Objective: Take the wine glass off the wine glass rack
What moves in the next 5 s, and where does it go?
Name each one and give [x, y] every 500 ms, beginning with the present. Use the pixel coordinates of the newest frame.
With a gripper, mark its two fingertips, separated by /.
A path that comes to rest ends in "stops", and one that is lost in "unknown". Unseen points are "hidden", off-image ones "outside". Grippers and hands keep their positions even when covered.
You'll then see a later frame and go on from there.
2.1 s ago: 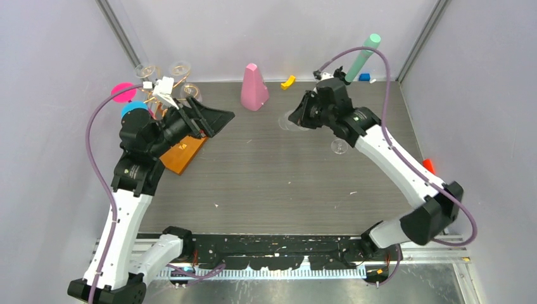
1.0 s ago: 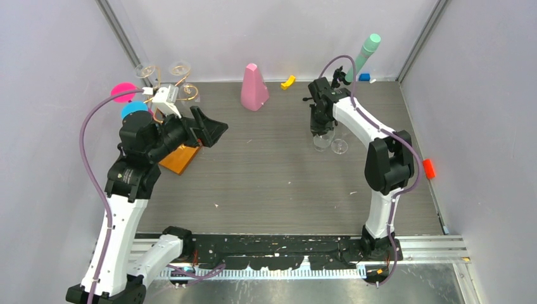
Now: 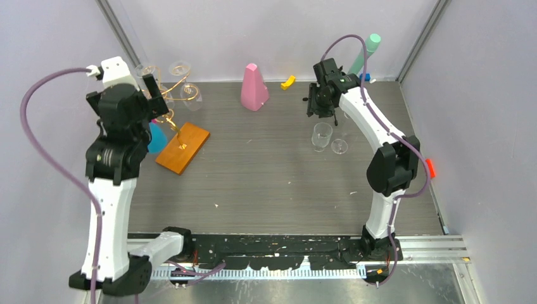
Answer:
robot's left gripper: [118, 108]/[152, 96] [120, 89]/[143, 73] [159, 68]/[167, 55] [167, 66]/[173, 55] [172, 67]/[175, 57] [177, 64]/[178, 59] [177, 67]/[178, 60] [174, 67]/[175, 58] [177, 65]/[177, 64] [177, 64]/[177, 64] [170, 59]/[170, 59]

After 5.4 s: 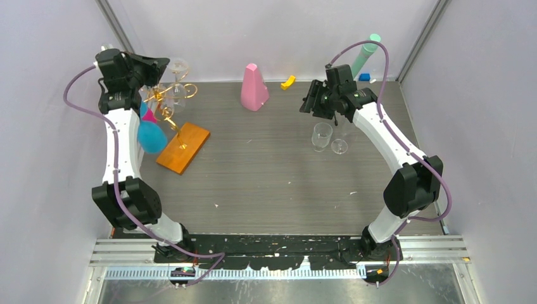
tall clear wine glass: [178, 86] [175, 80] [173, 73] [175, 64] [192, 53] [225, 63] [257, 90] [262, 104] [264, 115] [270, 99] [275, 86]
pink wine glass: [135, 107] [139, 109] [143, 111] stops
blue wine glass: [146, 129] [154, 128] [163, 128] [169, 128] stops
gold wire rack with wooden base: [175, 127] [178, 124] [181, 121] stops
robot's left gripper: [167, 60]/[167, 60] [165, 56]/[165, 56] [158, 57]/[158, 56] [161, 47]/[161, 47] [179, 30]/[179, 30] [223, 35]/[223, 35] [251, 69]/[251, 69] [253, 84]/[253, 84] [251, 84]/[251, 83] [247, 97]/[244, 77] [249, 106]/[249, 88]
robot's right gripper: [302, 110]/[314, 114] [302, 110]/[314, 114] [302, 110]/[314, 114] [302, 110]/[314, 114] [300, 110]/[314, 115] [290, 107]/[303, 110] [269, 100]/[280, 94] [260, 100]/[265, 95] [256, 102]/[257, 100] [262, 86]/[262, 85] [285, 67]/[285, 68]

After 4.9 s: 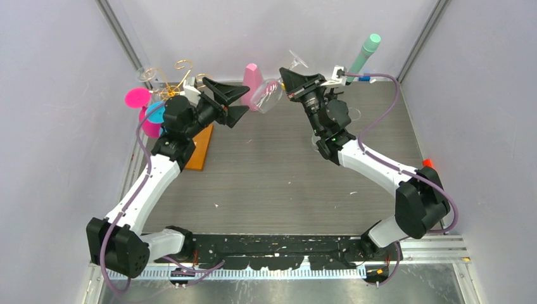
tall clear wine glass: [275, 86] [275, 84] [275, 82] [271, 82] [256, 82] [257, 106] [272, 129] [282, 137] [287, 138] [292, 138] [292, 138]
robot's left gripper: [248, 106]/[248, 88] [255, 97]/[254, 85] [259, 89]/[255, 81] [257, 85]/[256, 85] [241, 77]/[241, 76] [256, 106]/[257, 106] [277, 126]/[278, 127] [289, 135]/[289, 135] [291, 133]/[293, 134] [292, 125]/[302, 127] [268, 101]/[292, 109]
robot's right gripper: [282, 69]/[283, 70] [286, 67]/[287, 67] [285, 66]/[285, 66] [285, 69]/[285, 72] [283, 81]/[286, 90] [296, 99]/[311, 108] [307, 120]/[326, 128] [312, 127]/[332, 135] stops

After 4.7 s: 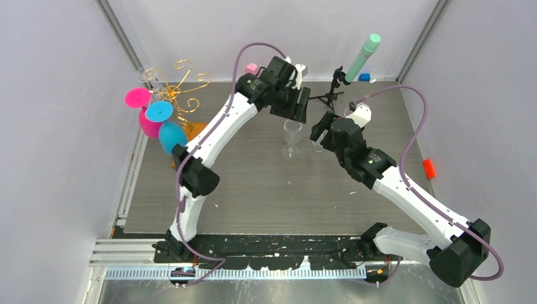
pink wine glass: [146, 113] [146, 113] [146, 113] [146, 113] [146, 113] [140, 114] [134, 113] [131, 109] [135, 103] [142, 102] [137, 112]
robot's left gripper: [290, 117]/[305, 121] [222, 86]/[250, 91] [139, 84]/[165, 71] [113, 108]/[125, 86] [127, 107]/[132, 92] [132, 104]/[134, 100] [129, 99]/[130, 99] [126, 92]/[126, 91] [126, 87]/[126, 86] [135, 88]/[135, 87] [135, 96]/[135, 95]

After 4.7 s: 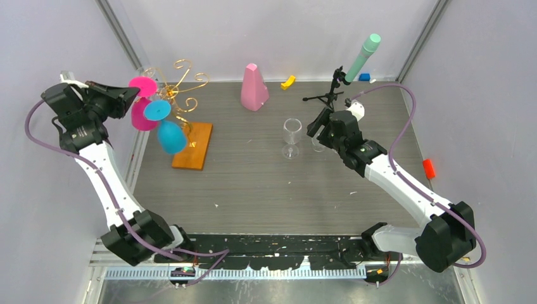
pink wine glass: [144, 104] [134, 115] [109, 98] [145, 65] [200, 60] [242, 70] [250, 75] [257, 80] [273, 102] [293, 131] [316, 158]
robot's left gripper: [136, 90]/[136, 89] [132, 100]/[132, 99] [100, 83]/[100, 82] [113, 50]/[113, 50] [194, 43]/[194, 43] [223, 62]/[223, 61] [223, 62]/[223, 62] [226, 64]/[224, 61] [230, 85]/[228, 73] [225, 116]/[239, 120] [177, 110]/[205, 111]
robot's right gripper: [310, 127]/[327, 135] [308, 127]/[325, 136] [308, 127]/[324, 136] [303, 122]/[321, 132] [289, 101]/[300, 111] [284, 84]/[282, 96] [279, 83]/[268, 92] [276, 85]/[275, 85] [273, 84]/[273, 85] [278, 113]/[278, 113] [312, 152]/[312, 152]

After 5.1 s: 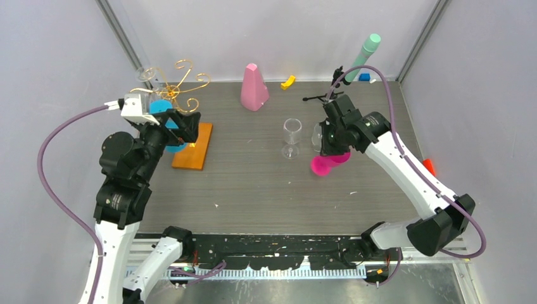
pink wine glass: [331, 160] [345, 162] [354, 164] stops
robot's left gripper: [171, 111]/[199, 111] [146, 121]/[174, 110] [135, 122]/[165, 108] [130, 122]/[161, 107] [128, 124]/[160, 111] [127, 120]/[148, 105] [137, 113]/[150, 103] [144, 114]/[151, 108] [142, 114]/[147, 110] [149, 112]/[154, 108] [154, 111]/[156, 108]
robot's right gripper: [323, 154]/[323, 154] [341, 159]/[341, 159] [340, 156]/[347, 157] [344, 141]/[358, 143] [340, 129]/[354, 132] [336, 131]/[350, 134] [334, 132]/[347, 135] stops

